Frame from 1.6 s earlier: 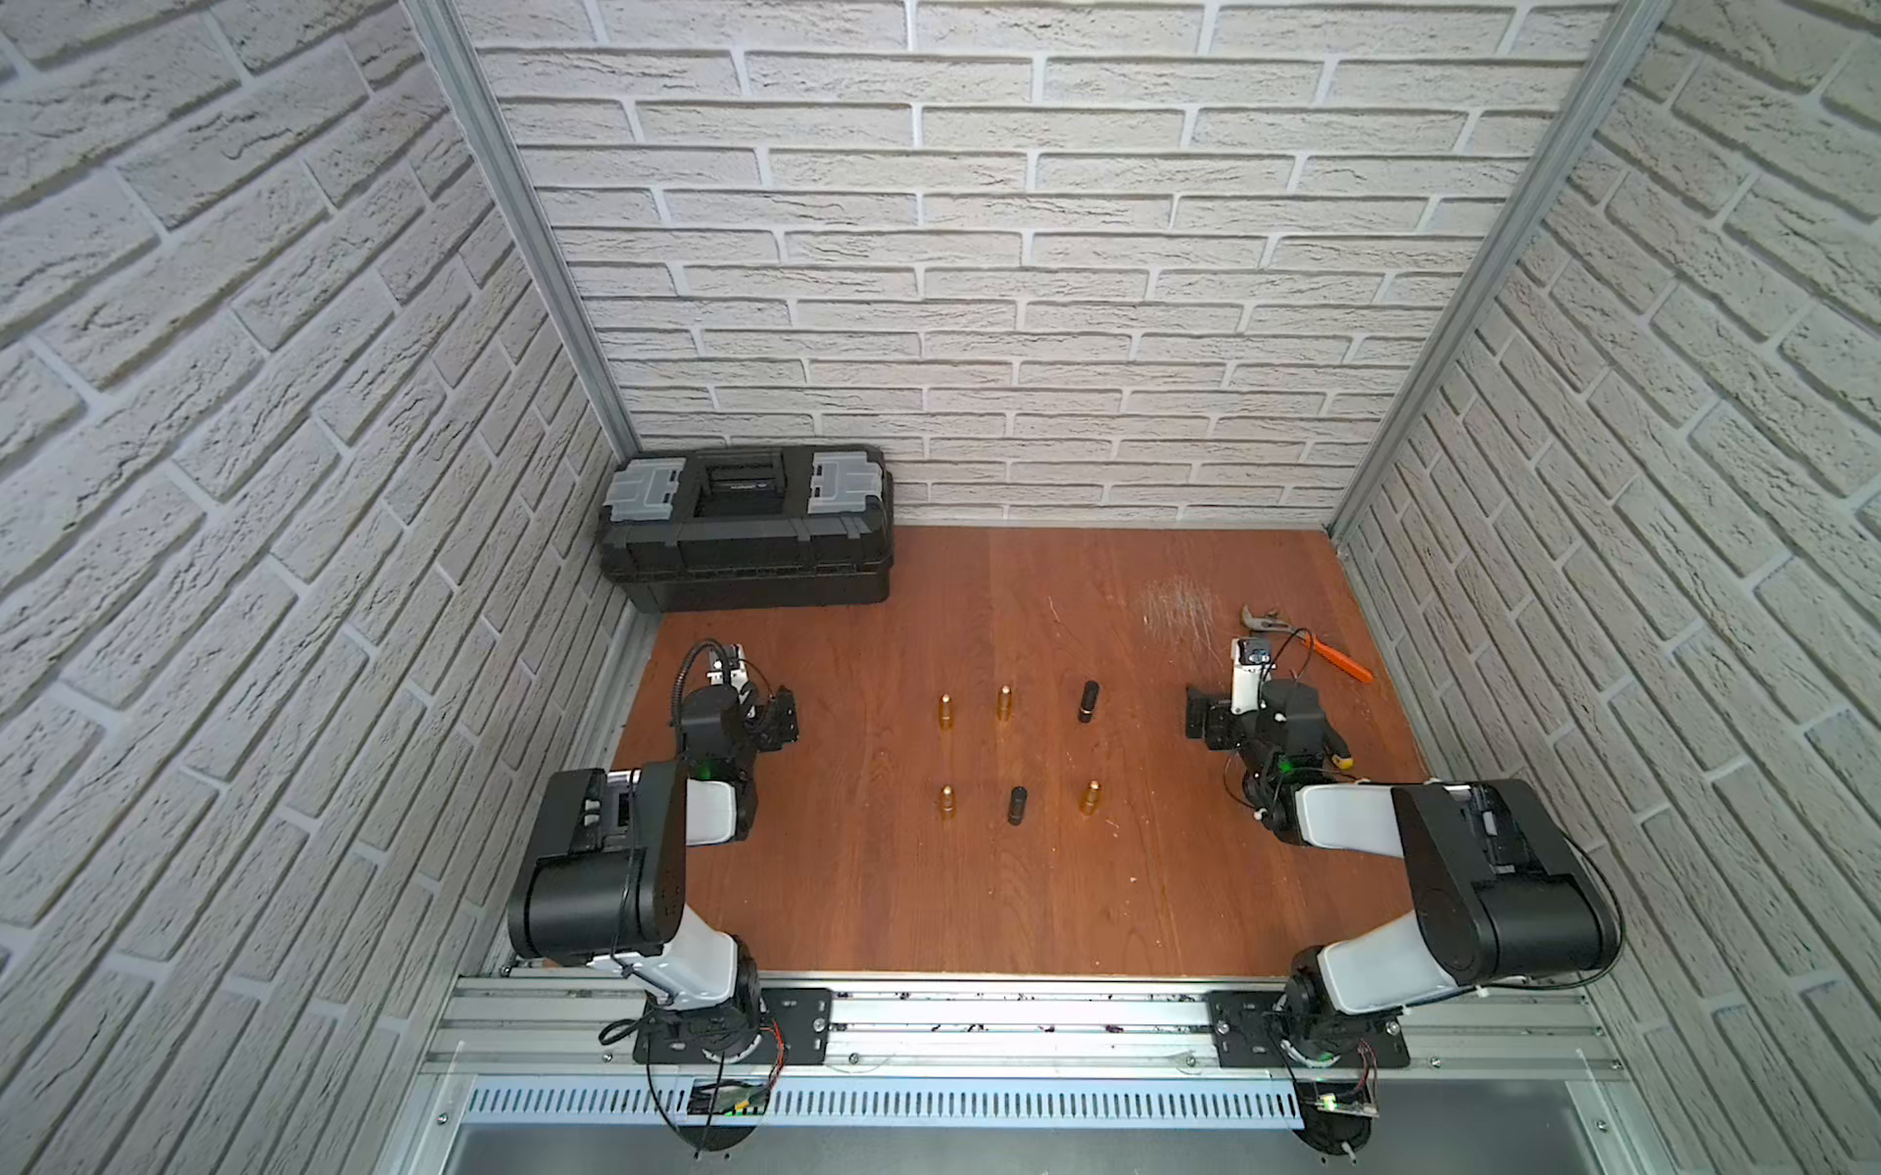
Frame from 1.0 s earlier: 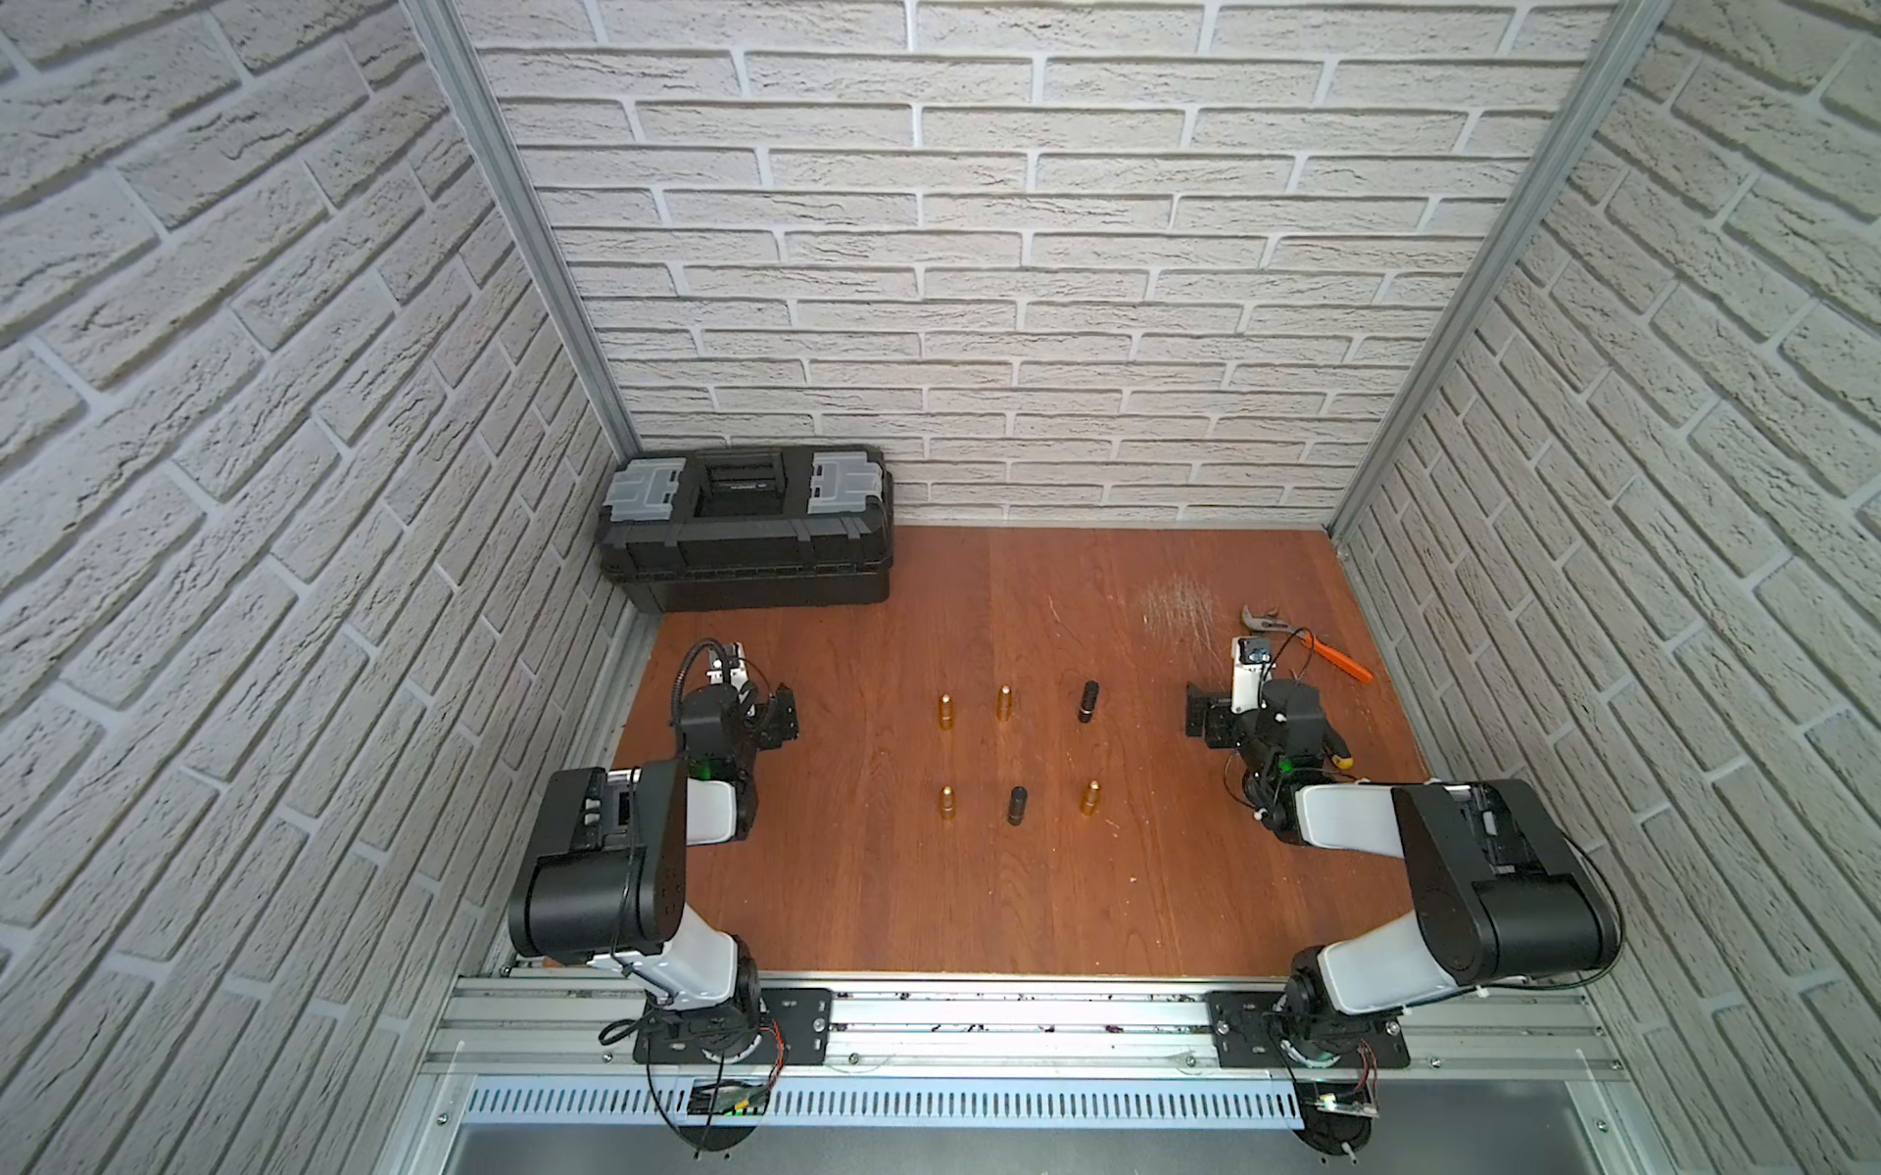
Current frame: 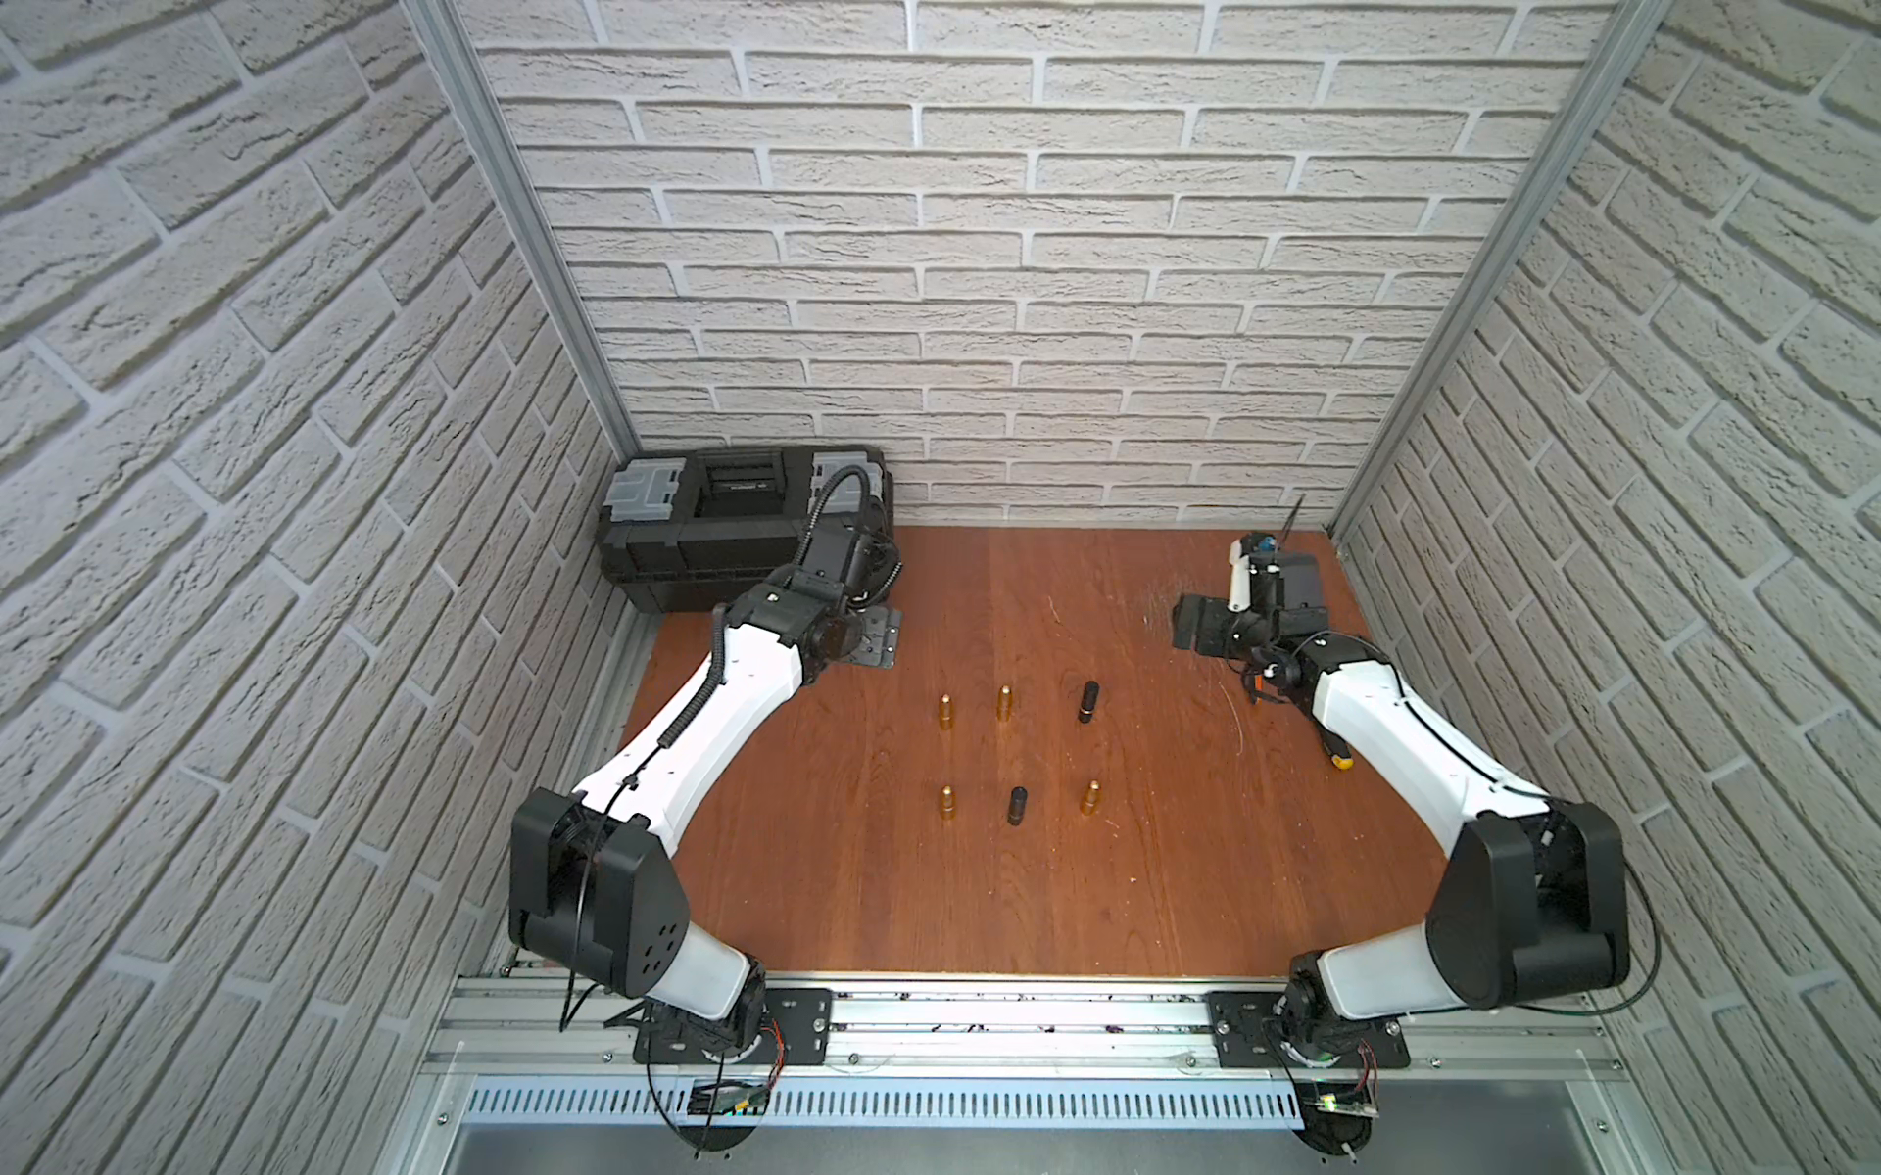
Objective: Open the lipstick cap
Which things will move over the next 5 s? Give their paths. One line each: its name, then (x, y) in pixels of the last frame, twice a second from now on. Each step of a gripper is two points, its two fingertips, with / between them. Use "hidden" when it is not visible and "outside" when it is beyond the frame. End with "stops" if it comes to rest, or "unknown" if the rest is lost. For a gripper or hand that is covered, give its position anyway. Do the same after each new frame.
gold lipstick body: (946, 702) hidden hidden hidden hidden hidden hidden (925, 661) stops
gold lipstick cap: (946, 714) hidden hidden (946, 714) (946, 714) (943, 697) (940, 676) stops
robot's left gripper: (820, 627)/(882, 636) (901, 690)/(948, 701) (924, 700)/(957, 707) (932, 699)/(954, 704) (933, 701)/(951, 706) (934, 707)/(945, 710) (908, 622)/(920, 621) (922, 655)/(933, 651) (927, 661)/(938, 657) (926, 662)/(936, 657) (911, 668)/(937, 656)
robot's right gripper: (1173, 613)/(1242, 621) (1131, 612)/(1194, 599) (1085, 658)/(1140, 633) (1075, 665)/(1126, 640) (1075, 669)/(1123, 646) (1075, 670)/(1123, 646) (1008, 703)/(1039, 664) (944, 696)/(958, 664) (937, 698)/(946, 674) (933, 701)/(936, 692) (936, 699)/(940, 690)

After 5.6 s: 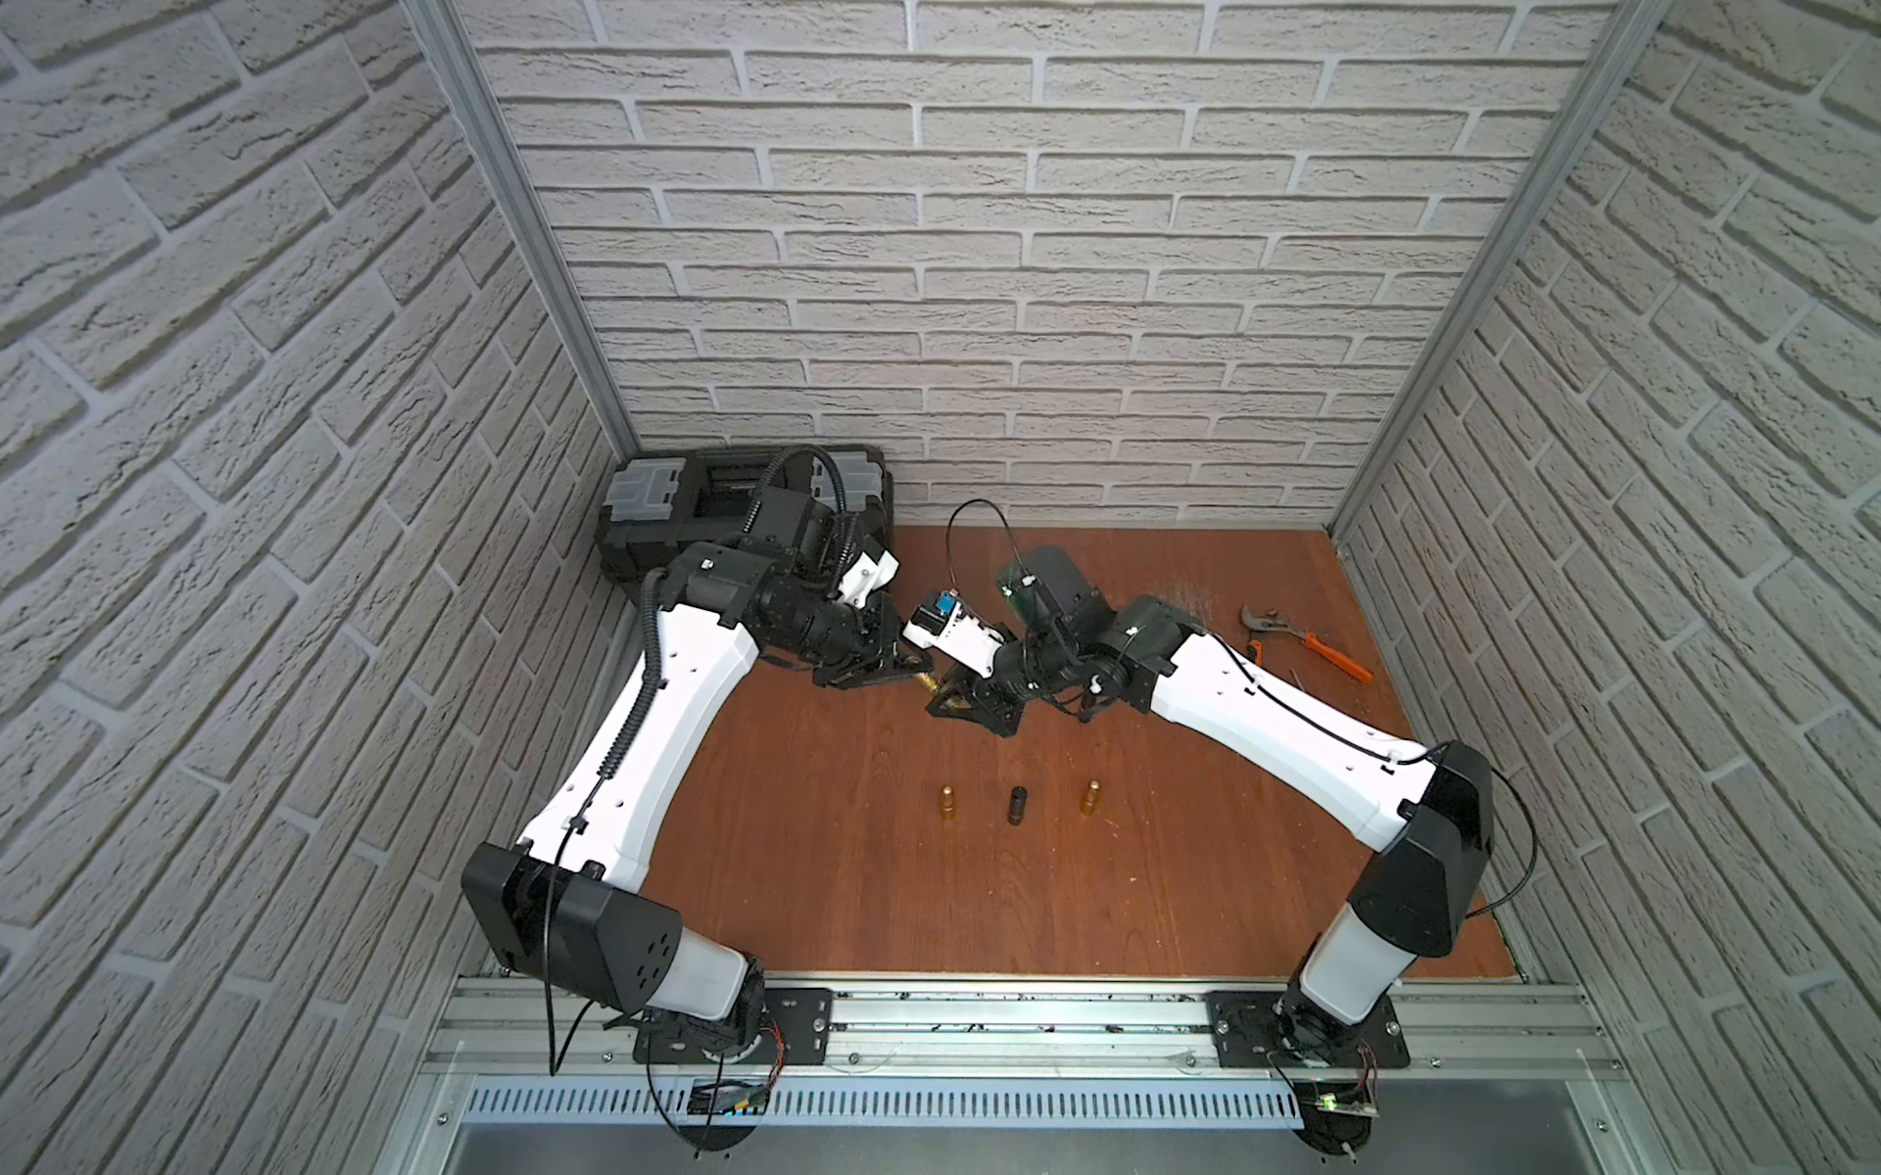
gold lipstick body: (917, 676) (905, 664) hidden hidden hidden (832, 686) stops
gold lipstick cap: (929, 681) (923, 679) (950, 669) (977, 659) (980, 665) (982, 667) (982, 667) (970, 669) (950, 672) stops
robot's left gripper: (921, 670)/(930, 666) (908, 664)/(917, 658) (850, 652)/(860, 647) (822, 679)/(833, 676) (820, 677)/(831, 675) (828, 684)/(838, 681) (821, 685)/(846, 680) (821, 643)/(857, 633) (894, 670)/(926, 656) (902, 672)/(931, 658) (914, 681)/(933, 672)
robot's right gripper: (933, 709)/(936, 698) (929, 699)/(934, 689) (961, 697)/(966, 687) (982, 685)/(988, 674) (986, 695)/(992, 684) (988, 694)/(994, 683) (988, 694)/(994, 683) (983, 701)/(989, 691) (953, 703)/(958, 693) stops

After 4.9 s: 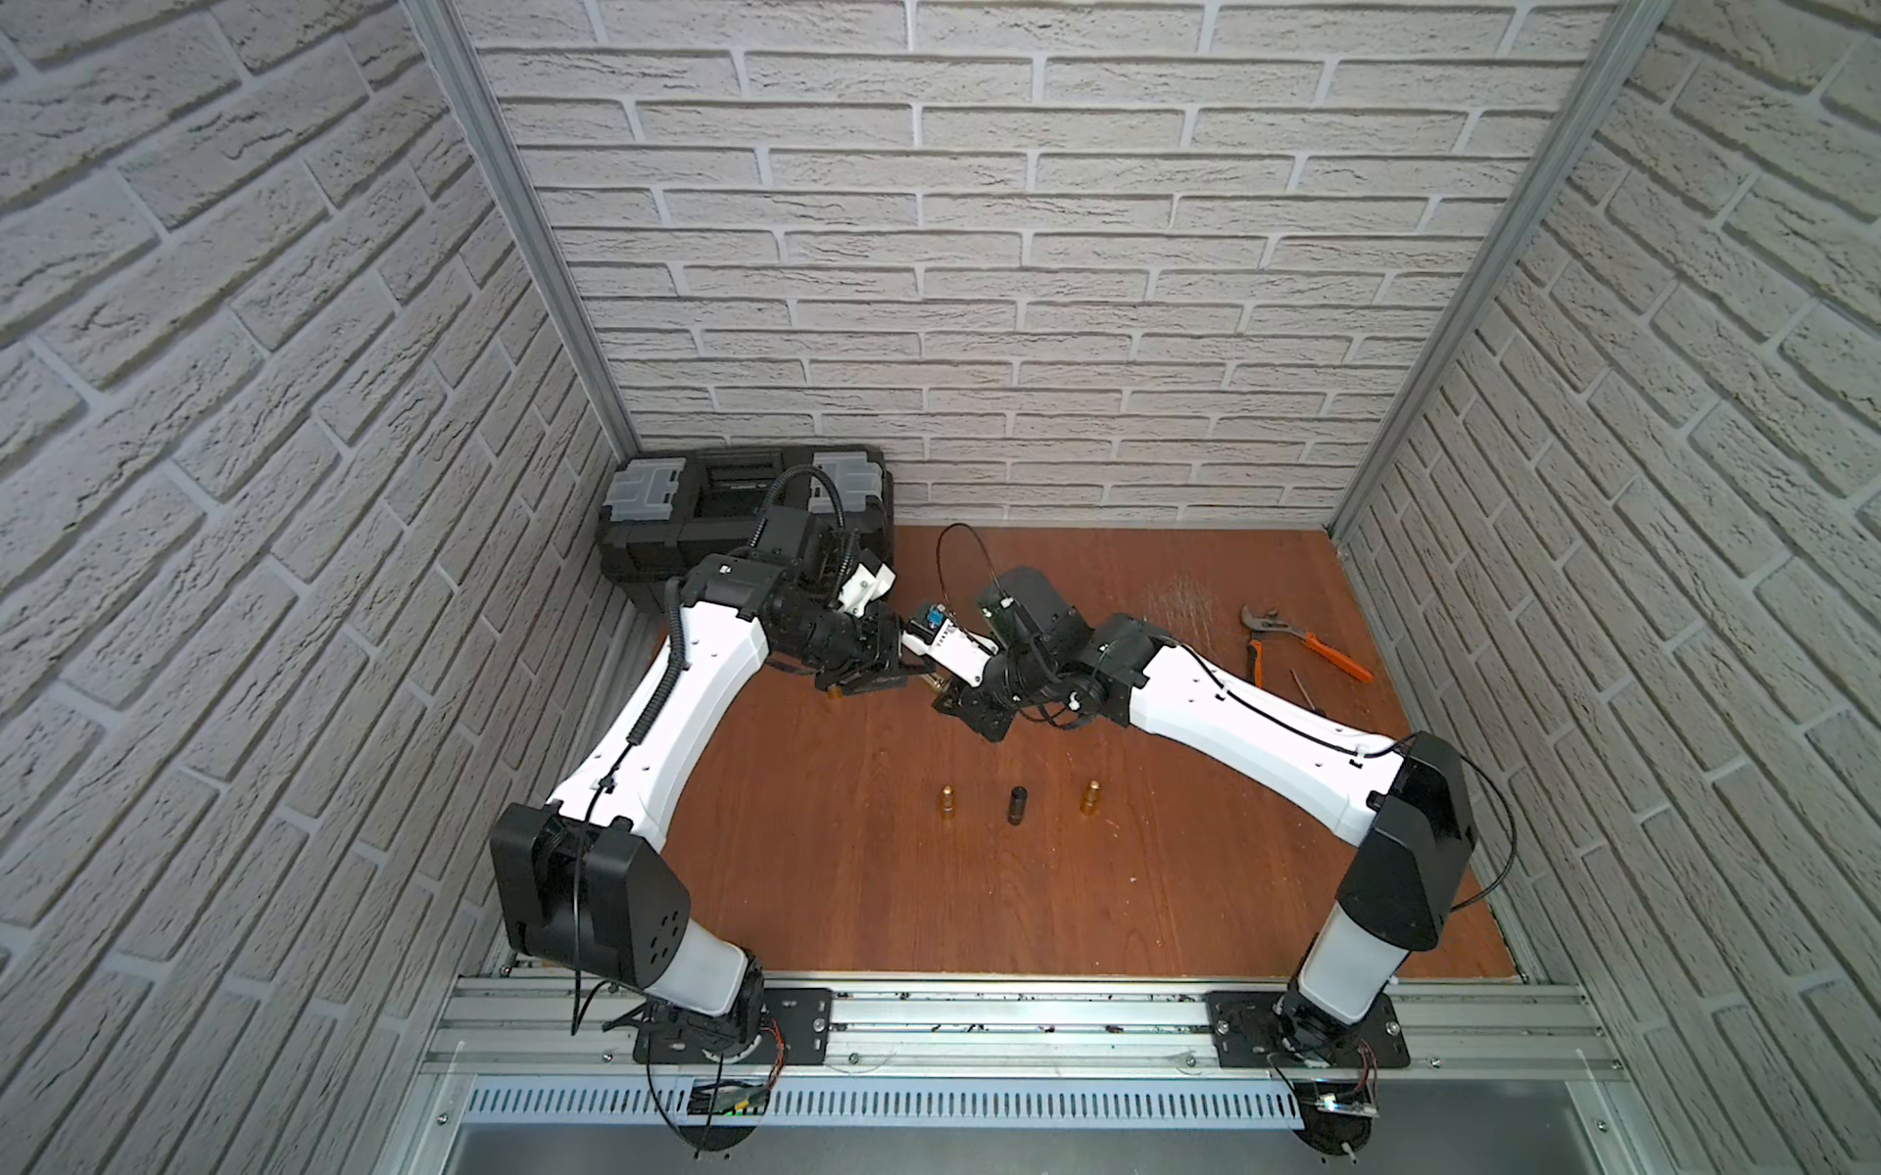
gold lipstick cap: (937, 679) (937, 681) (937, 681) (937, 681) (932, 670) (899, 664) (893, 664) (890, 668) (890, 688) stops
robot's left gripper: (912, 680)/(935, 669) (917, 683)/(934, 675) (925, 680)/(933, 676) (922, 677)/(930, 673) (918, 673)/(925, 669) (877, 648)/(886, 644) (883, 654)/(893, 653) (886, 659)/(895, 659) (889, 677)/(898, 678) stops
robot's right gripper: (938, 705)/(944, 695) (938, 706)/(944, 696) (938, 707)/(944, 698) (936, 705)/(942, 695) (929, 701)/(940, 683) (943, 688)/(959, 662) (1010, 670)/(1030, 642) (1031, 678)/(1053, 651) stops

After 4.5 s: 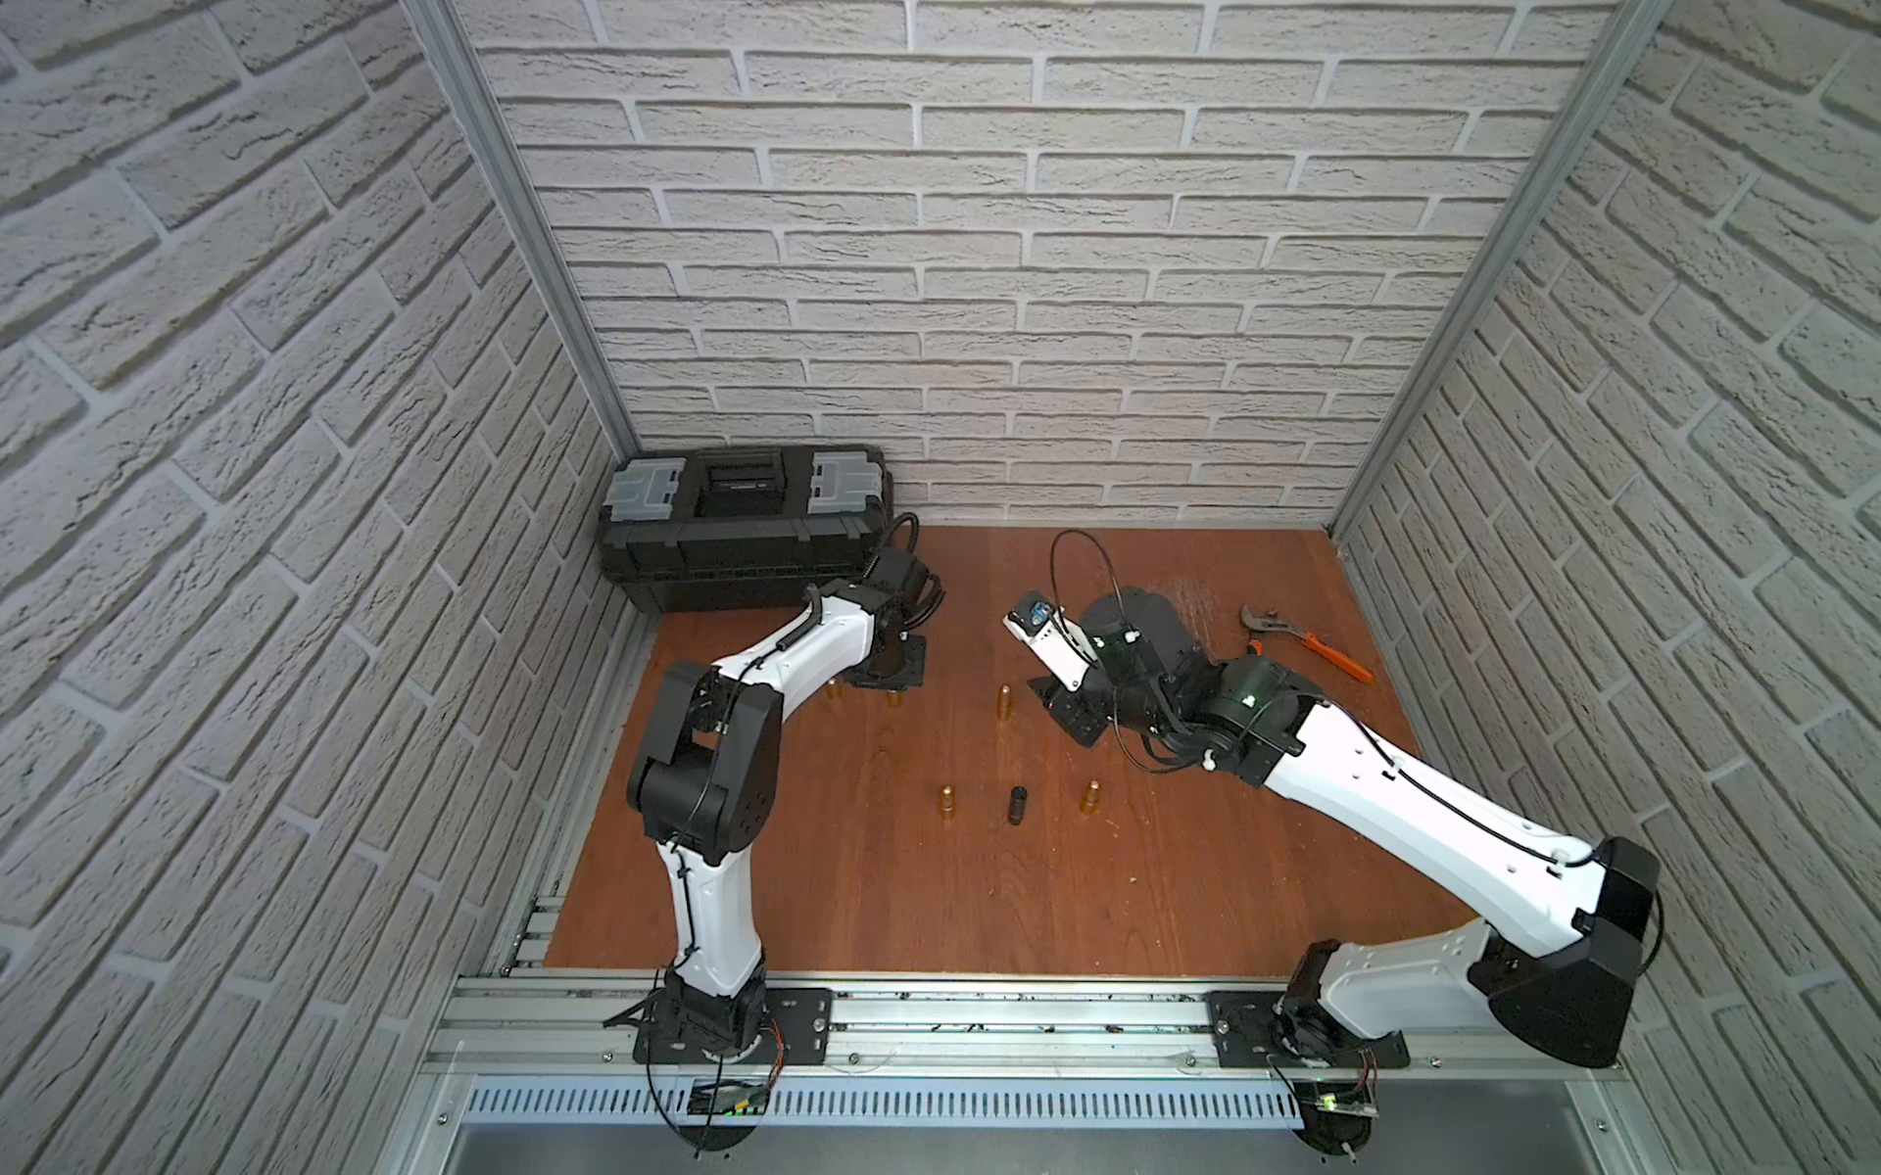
gold lipstick body: (1005, 696) (1005, 696) (1005, 696) (1005, 696) (1005, 696) (1005, 696) (1005, 696) (1005, 696) (992, 686) (960, 667) (941, 668)
gold lipstick cap: (1002, 708) (1002, 708) (1002, 708) (1002, 708) (1002, 708) (1002, 708) (1002, 708) (1002, 708) (994, 696) (972, 672) (956, 672)
robot's left gripper: (889, 679)/(899, 680) (886, 687)/(905, 689) (902, 639)/(938, 643) (976, 678)/(1008, 685) (992, 688)/(1024, 696) (998, 691)/(1022, 698) (998, 696)/(1019, 701) (1003, 699)/(1014, 702) (983, 664)/(995, 665) (948, 675)/(959, 673) (925, 669)/(936, 666)
robot's right gripper: (1032, 684)/(1054, 656) (1030, 691)/(1051, 663) (1028, 688)/(1049, 661) (1088, 688)/(1116, 657) (1099, 710)/(1127, 680) (1098, 711)/(1125, 681) (1097, 712)/(1124, 682) (1097, 712)/(1123, 682) (1075, 724)/(1098, 694) (987, 684)/(1004, 647) (962, 709)/(972, 676)

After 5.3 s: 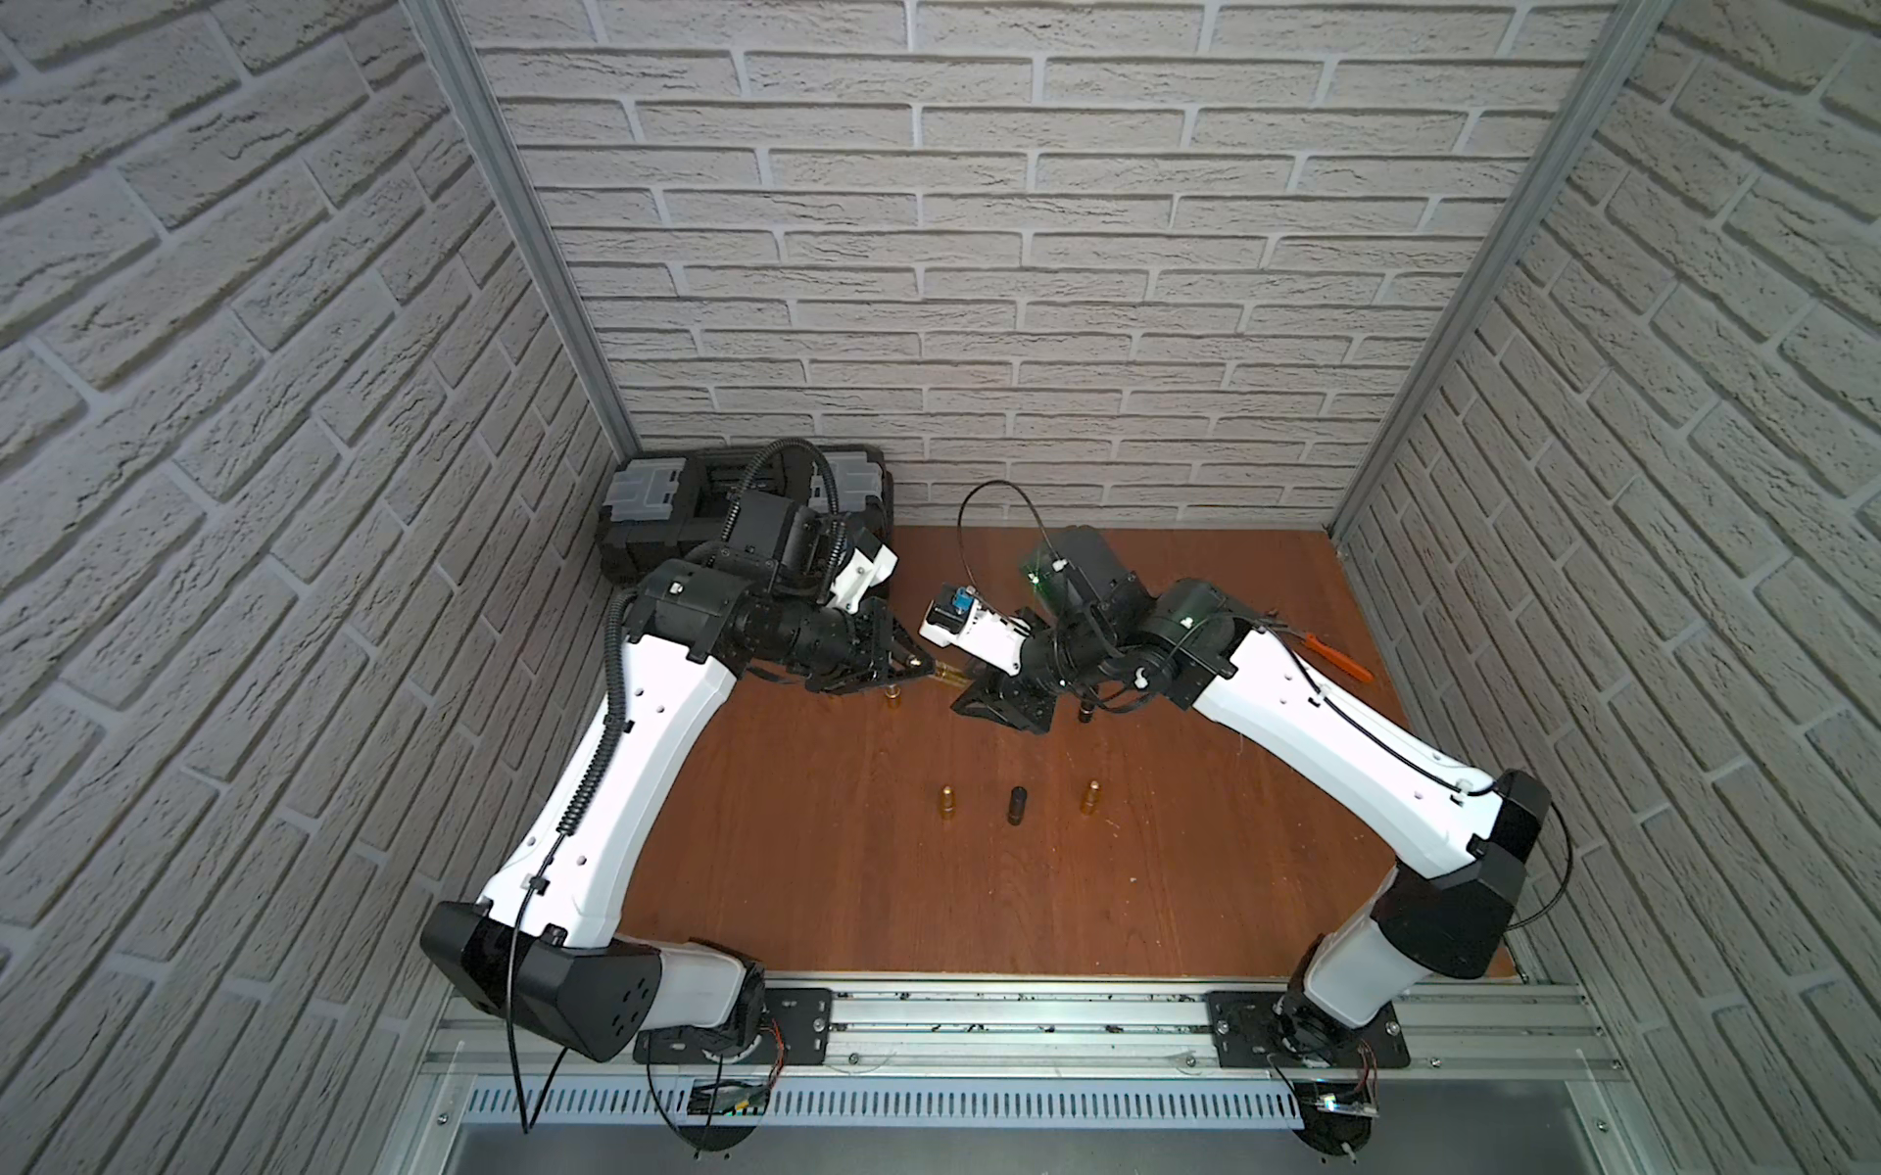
gold lipstick cap: (952, 676) (954, 677) (956, 676) (960, 666) (988, 667) (1045, 669) (1077, 672) (1074, 677) (1071, 679) (1059, 680) (1022, 685)
robot's left gripper: (923, 672)/(934, 668) (922, 677)/(932, 673) (930, 676)/(940, 672) (927, 664)/(936, 659) (912, 632)/(919, 626) (939, 663)/(951, 662) (942, 675)/(952, 677) (943, 681)/(953, 683) (941, 693)/(960, 696) (941, 672)/(972, 677) (930, 610)/(963, 598)
robot's right gripper: (956, 709)/(966, 678) (954, 703)/(964, 672) (955, 692)/(964, 663) (956, 688)/(960, 675) (1000, 695)/(1005, 681) (1060, 673)/(1067, 659) (1089, 700)/(1097, 688) (1085, 700)/(1094, 687) (1083, 702)/(1091, 689) (1079, 701)/(1088, 689) (1032, 710)/(1039, 698)

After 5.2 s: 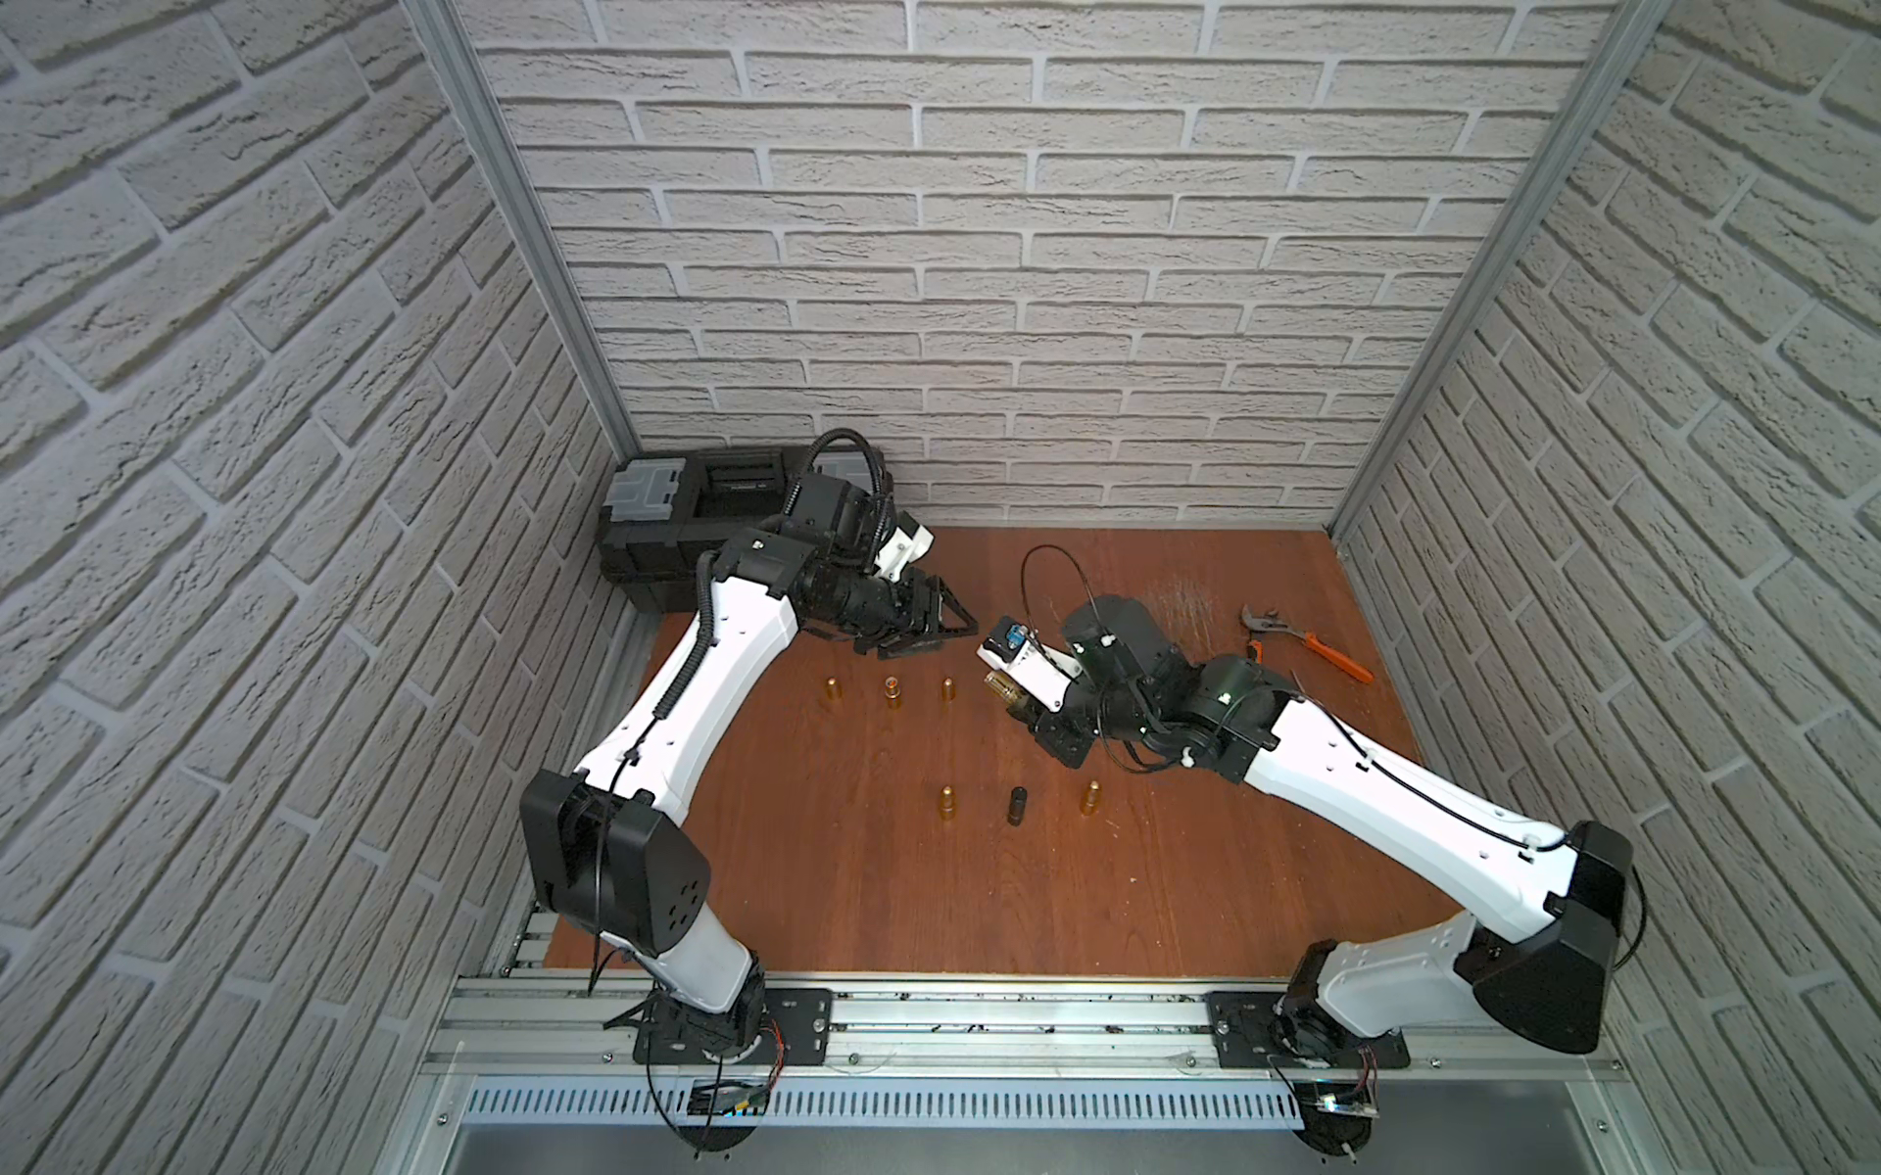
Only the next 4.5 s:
gold lipstick cap: (1002, 687) (988, 681) (979, 684) (979, 684) (970, 655) hidden hidden (993, 687) stops
robot's left gripper: (945, 641)/(974, 628) (961, 670)/(988, 658) (971, 675)/(982, 670) (970, 672)/(978, 669) (958, 642)/(967, 639) (985, 658)/(995, 660) (994, 674)/(1003, 677) (993, 677)/(1003, 679) (986, 679)/(1008, 686) (1001, 639)/(1034, 648)
robot's right gripper: (1012, 710)/(1020, 698) (989, 699)/(996, 687) (980, 698)/(986, 686) (978, 696)/(985, 684) (995, 688)/(1012, 661) (1062, 673)/(1084, 645) (1071, 684)/(1094, 657) (1079, 695)/(1101, 668) stops

